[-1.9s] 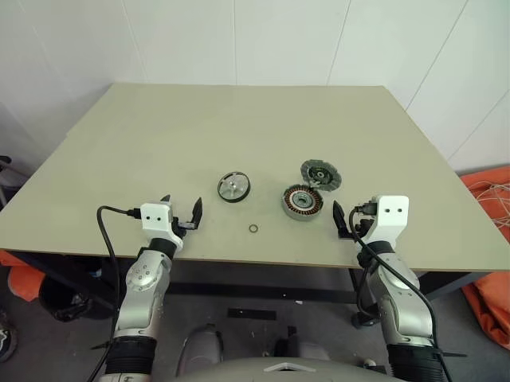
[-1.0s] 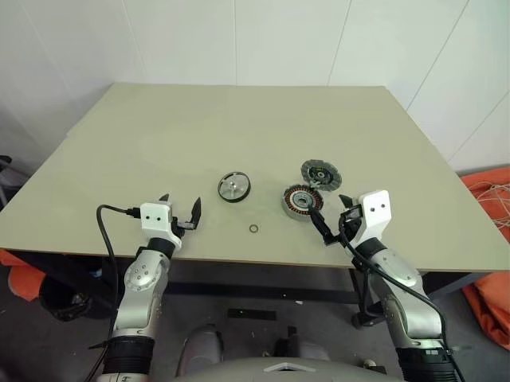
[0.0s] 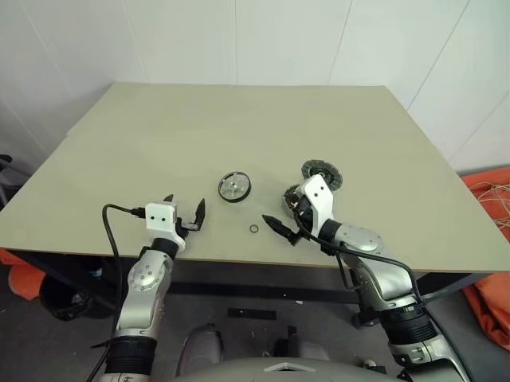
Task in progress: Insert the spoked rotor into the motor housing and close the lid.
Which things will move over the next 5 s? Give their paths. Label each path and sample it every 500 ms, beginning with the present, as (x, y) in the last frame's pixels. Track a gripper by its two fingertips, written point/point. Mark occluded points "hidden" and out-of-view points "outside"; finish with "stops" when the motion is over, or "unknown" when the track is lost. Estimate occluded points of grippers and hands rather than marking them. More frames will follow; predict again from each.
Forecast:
small metal ring: (253, 228) (253, 228) (253, 228) (253, 228) (253, 228) (260, 205) (281, 194) (301, 197) (301, 199) (302, 200) hidden
right gripper: (262, 215)/(288, 196) (245, 227)/(264, 205) (241, 234)/(259, 211) (243, 233)/(255, 217) (247, 229)/(253, 222) (255, 207)/(261, 200) (277, 195)/(283, 189) (297, 197)/(303, 193) (297, 198)/(303, 193) (293, 200)/(307, 190) (297, 193)/(307, 186)

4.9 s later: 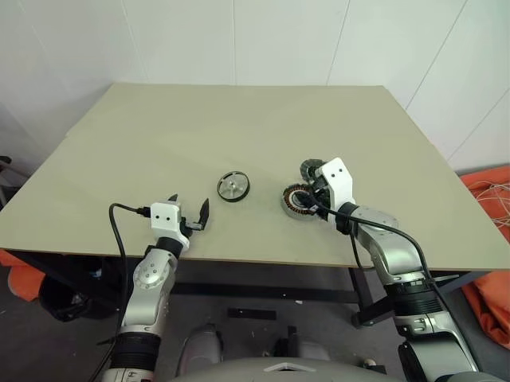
right gripper: (296, 193)/(308, 186) (301, 189)/(307, 185) (303, 188)/(307, 185) (302, 190)/(306, 187) (299, 194)/(303, 191) (296, 196)/(300, 193) (301, 197)/(305, 194) (297, 199)/(301, 195) stops

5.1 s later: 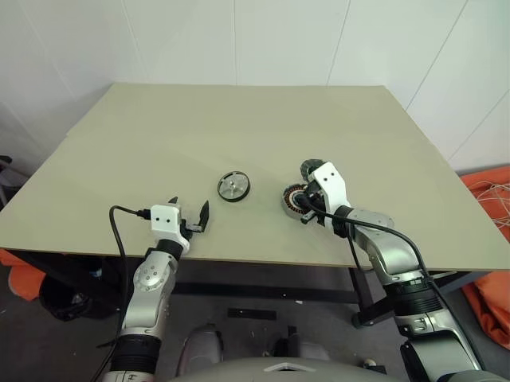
left gripper: (177, 197)/(208, 201) (177, 197)/(208, 201) (177, 197)/(208, 201) (177, 197)/(208, 201) (177, 198)/(208, 201) (177, 198)/(208, 201) (177, 198)/(208, 201) (177, 198)/(209, 201) (178, 197)/(209, 201) (200, 193)/(228, 200) (214, 190)/(228, 184)
right gripper: (295, 198)/(299, 195) (291, 192)/(295, 189) (291, 196)/(295, 193) (293, 199)/(297, 196) (295, 198)/(299, 194) (297, 197)/(301, 193) (298, 197)/(302, 193) (298, 197)/(302, 194) (298, 197)/(302, 193) (286, 184)/(289, 182) (281, 178)/(284, 177)

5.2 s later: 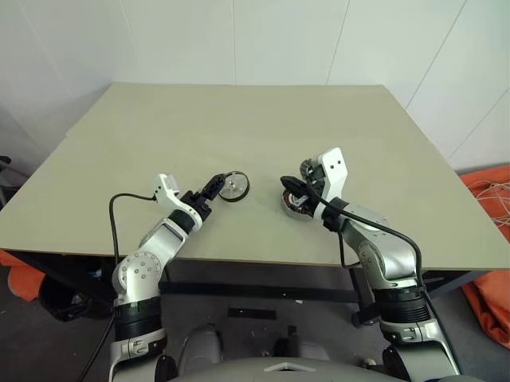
left gripper: (218, 189)/(224, 174) (223, 190)/(229, 176) (229, 191)/(237, 174) (231, 190)/(239, 172) (236, 187)/(244, 167) (232, 186)/(239, 165) (225, 186)/(231, 164) (220, 186)/(225, 161) (215, 185)/(220, 158) (221, 187)/(225, 167) (229, 186)/(232, 174)

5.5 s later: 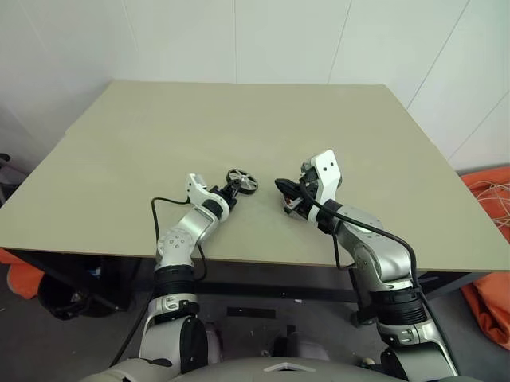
spoked rotor: (242, 181) (255, 184) (276, 186) (296, 191) (305, 202) (310, 202) (305, 196) (307, 179) (313, 174) (314, 184) (314, 192)
left gripper: (237, 185)/(239, 181) (249, 189)/(251, 183) (268, 191)/(270, 185) (287, 195)/(290, 189) (296, 204)/(299, 199) (299, 205)/(303, 201) (296, 199)/(299, 194) (296, 184)/(300, 180) (303, 179)/(306, 175) (304, 188)/(307, 183) (306, 195)/(309, 191)
right gripper: (275, 181)/(278, 180) (289, 197)/(291, 195) (302, 215)/(304, 212) (307, 225)/(309, 223) (310, 227)/(313, 226) (314, 228)/(316, 226) (313, 225)/(315, 224) (310, 226)/(312, 224) (307, 226)/(310, 225) (306, 224)/(309, 222) (305, 220)/(307, 218)

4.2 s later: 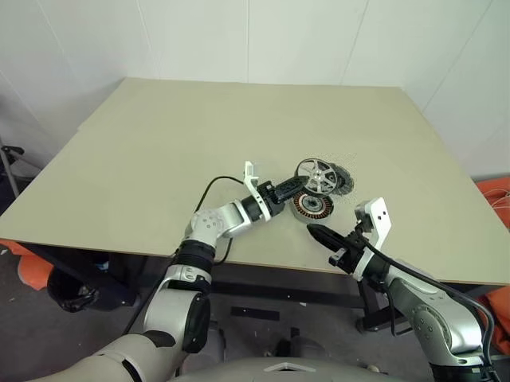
spoked rotor: (316, 177) (312, 188) (316, 195) (318, 200) (313, 198) (309, 195) (310, 199) (309, 199) (308, 198) (308, 198) (295, 196)
left gripper: (305, 182)/(308, 177) (304, 192)/(307, 187) (308, 198)/(311, 193) (310, 202)/(314, 194) (307, 191)/(314, 178) (306, 181)/(313, 168) (307, 193)/(315, 180) (305, 194)/(315, 186) (304, 190)/(316, 191) (291, 184)/(311, 189) (259, 174)/(283, 175)
right gripper: (307, 226)/(309, 224) (306, 222)/(308, 220) (304, 218)/(306, 216) (303, 215)/(305, 213) (301, 213)/(303, 210) (300, 212)/(303, 209) (301, 213)/(303, 210) (300, 211)/(302, 209) (299, 211)/(301, 209) (300, 211)/(302, 209) (302, 197)/(304, 195)

